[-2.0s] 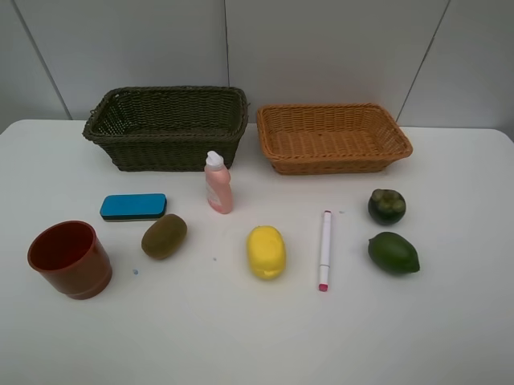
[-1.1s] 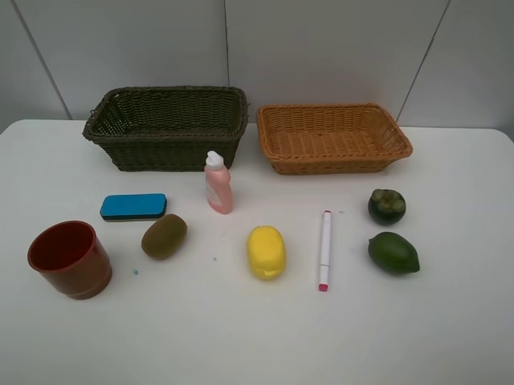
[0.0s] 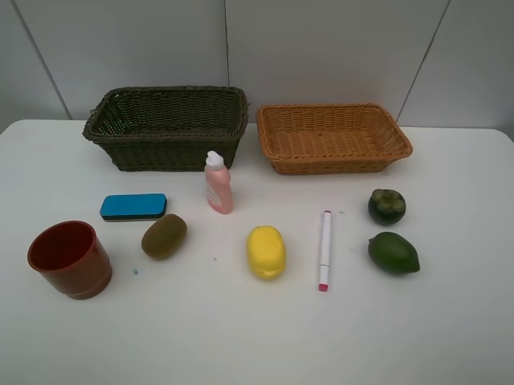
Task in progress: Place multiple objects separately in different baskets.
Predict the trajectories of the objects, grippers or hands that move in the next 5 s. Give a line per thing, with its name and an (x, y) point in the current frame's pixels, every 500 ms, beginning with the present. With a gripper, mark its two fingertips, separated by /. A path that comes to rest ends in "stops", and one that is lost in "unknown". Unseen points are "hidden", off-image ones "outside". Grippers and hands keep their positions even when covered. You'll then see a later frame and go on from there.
black robot gripper: outside outside outside (443, 229)/(438, 213) (414, 248)/(410, 225) (385, 268)/(383, 236) (373, 276)/(383, 242) (372, 281)/(393, 245) (374, 281)/(395, 247) (376, 278)/(392, 248) (377, 267)/(390, 239)

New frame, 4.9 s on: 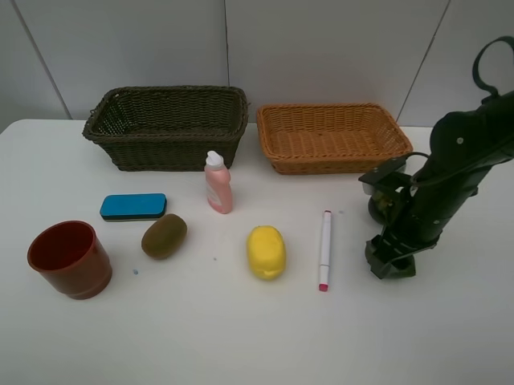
green lime: (390, 258) (387, 202) (373, 129) (365, 97) (369, 116) (372, 134) (369, 138) (364, 139) (365, 136) (362, 128) (361, 130)
black robot gripper: (377, 276)/(390, 248) (375, 220)/(389, 192) (360, 144)/(380, 123) (350, 106)/(378, 96) (353, 122)/(384, 117) (355, 140)/(387, 136) (352, 144)/(388, 140) (346, 146)/(392, 141) (347, 143)/(394, 138) (356, 126)/(397, 127) (368, 118)/(420, 114)

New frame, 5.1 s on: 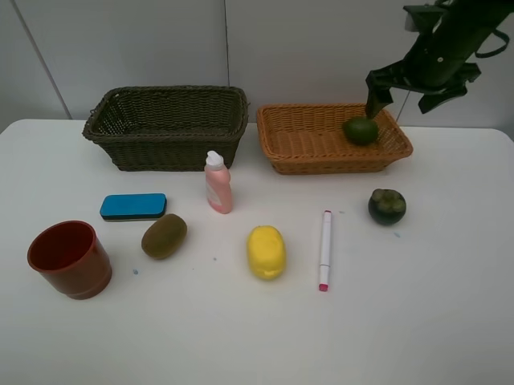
dark round mangosteen: (387, 206) (387, 206) (387, 206) (387, 206) (387, 206) (386, 206) (386, 207) (386, 206) (392, 180) (401, 108) (389, 91)
black robot gripper: (370, 117)/(424, 112) (387, 143)/(444, 136) (372, 187)/(426, 182) (366, 203)/(418, 198) (361, 214)/(411, 208) (363, 215)/(407, 209) (364, 216)/(403, 211) (366, 217)/(402, 211) (371, 192)/(408, 186) (377, 122)/(417, 117) (368, 100)/(404, 97)

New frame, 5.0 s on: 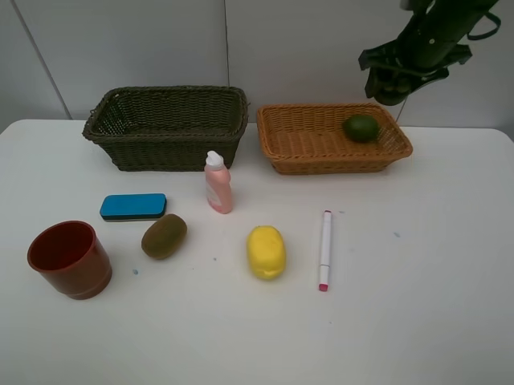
dark round mangosteen: (391, 87) (369, 126) (366, 136) (366, 136) (366, 136) (356, 137) (339, 131) (329, 126) stops
black robot gripper: (369, 97)/(406, 94) (351, 134)/(385, 130) (349, 145)/(382, 140) (349, 145)/(382, 140) (349, 145)/(382, 140) (346, 147)/(387, 143) (344, 150)/(389, 145) (341, 146)/(391, 141) (337, 137)/(393, 134) (333, 131)/(395, 130) (316, 180)/(379, 181)

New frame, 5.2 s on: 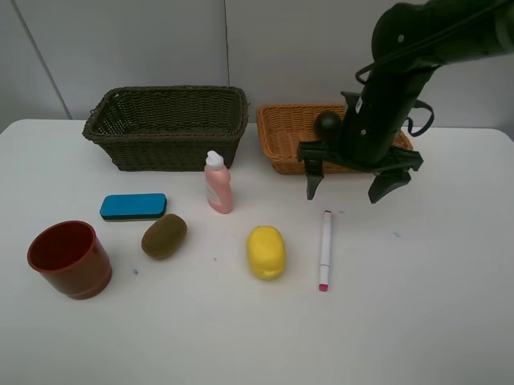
white marker with pink ends: (325, 250) (325, 250) (325, 250) (325, 250) (325, 250) (325, 250) (325, 251) (325, 253) (327, 255) (337, 201) (347, 137)
black robot gripper: (310, 199)/(373, 202) (303, 224)/(365, 228) (297, 237)/(357, 240) (294, 245)/(353, 248) (292, 245)/(350, 249) (292, 244)/(348, 249) (310, 248)/(334, 249) (318, 251)/(331, 251) (320, 252)/(334, 253) (329, 200)/(343, 199) (337, 138)/(353, 134)

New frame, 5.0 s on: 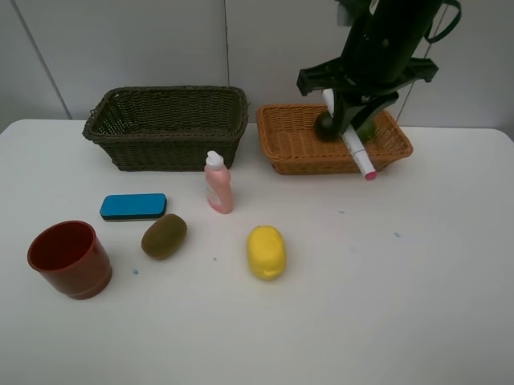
white marker with pink ends: (348, 132) (300, 105) (250, 80) (215, 80) (183, 82) (187, 93) (194, 103) (189, 113) hidden hidden hidden
black robot gripper: (338, 133)/(353, 129) (292, 109)/(306, 103) (244, 85)/(256, 80) (209, 86)/(222, 80) (176, 88)/(188, 82) (181, 101)/(193, 96) (189, 113)/(201, 107) (185, 117)/(201, 106) (182, 123)/(205, 103) (183, 108)/(208, 88) (185, 97)/(210, 77)

